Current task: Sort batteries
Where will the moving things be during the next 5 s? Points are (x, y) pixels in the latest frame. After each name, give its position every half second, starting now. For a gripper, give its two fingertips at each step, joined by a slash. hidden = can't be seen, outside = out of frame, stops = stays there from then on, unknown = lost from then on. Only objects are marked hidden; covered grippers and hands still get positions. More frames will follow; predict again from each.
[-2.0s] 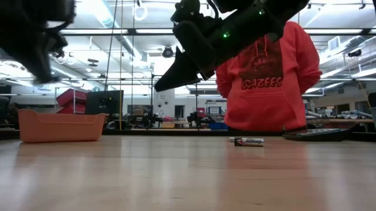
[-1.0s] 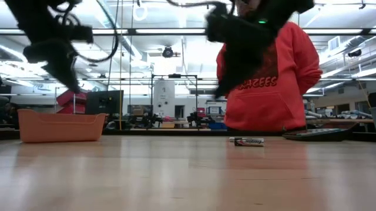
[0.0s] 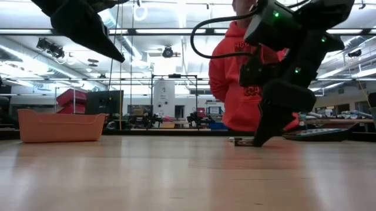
black and silver Energizer battery: (249, 142) (243, 142) (199, 97) (161, 31) (161, 24) (161, 22) (163, 23) (119, 84) (88, 100) hidden hidden
robot's left gripper: (123, 60)/(122, 59) (132, 62)/(129, 61) (131, 68)/(128, 66) (147, 37)/(144, 32) (159, 20)/(156, 14) (157, 14)/(156, 11) (158, 16)/(158, 15) (119, 74)/(120, 74) (77, 102)/(79, 101) (86, 95)/(89, 94) (88, 95)/(87, 94)
robot's right gripper: (256, 148)/(256, 147) (254, 151)/(254, 150) (211, 106)/(211, 107) (168, 36)/(168, 37) (166, 28)/(166, 29) (165, 26)/(165, 27) (166, 23)/(167, 26) (187, 57)/(189, 61) (184, 60)/(187, 63) (202, 88)/(206, 90) (222, 103)/(226, 105)

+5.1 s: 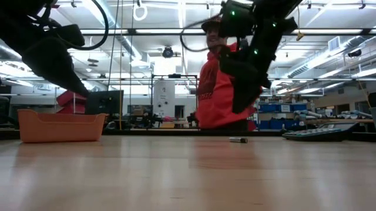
small silver battery: (239, 140) (243, 140) (244, 140) (230, 132) (181, 88) (135, 39) (90, 78) hidden hidden hidden hidden
robot's left gripper: (87, 95)/(87, 94) (86, 97)/(86, 96) (87, 96)/(87, 95) (91, 93)/(90, 92) (91, 93)/(90, 93) (103, 25)/(103, 21) (95, 5)/outside (95, 5)/outside (97, 17)/(95, 10) (97, 22)/(94, 15) outside
robot's right gripper: (232, 111)/(236, 111) (237, 140)/(242, 139) (240, 153)/(243, 152) (231, 144)/(232, 144) (178, 92)/(178, 92) (138, 30)/(138, 30) (83, 58)/(83, 58) (83, 85)/(90, 88) (68, 31)/(76, 35) (114, 4)/(119, 9) outside

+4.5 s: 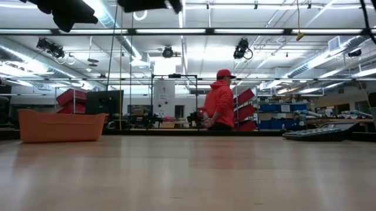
blue plastic basket: hidden hidden hidden hidden hidden hidden hidden (375, 126) (375, 127) (374, 128) (365, 128)
robot's left gripper: (97, 22)/(94, 15) outside outside outside (88, 15)/(86, 14) (95, 32)/(95, 30) stops
robot's right gripper: (114, 4)/(119, 9) outside outside outside (262, 17)/(262, 17) outside outside outside outside outside (367, 117)/(367, 117)

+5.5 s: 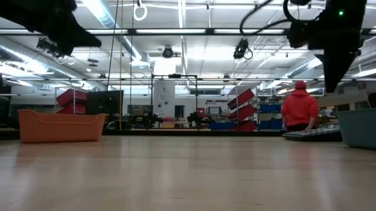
orange plastic basket: (61, 126) (64, 126) (66, 126) (68, 127) (71, 127) (73, 127) stops
robot's left gripper: (101, 44)/(101, 43) (93, 101)/(93, 101) (96, 122)/(96, 122) (92, 119)/(92, 119) (105, 106)/(105, 106) (113, 56)/(113, 56) (108, 31)/(108, 31) (98, 18)/(98, 18) (82, 20)/(82, 20) (58, 17)/(58, 17) (59, 17)/(59, 17)
robot's right gripper: (333, 93)/(333, 93) (312, 87)/(312, 87) (309, 87)/(309, 87) (306, 87)/(306, 87) (282, 80)/(282, 80) (223, 33)/(223, 33) (255, 28)/(255, 28) (283, 38)/(283, 38) (292, 50)/(292, 50) stops

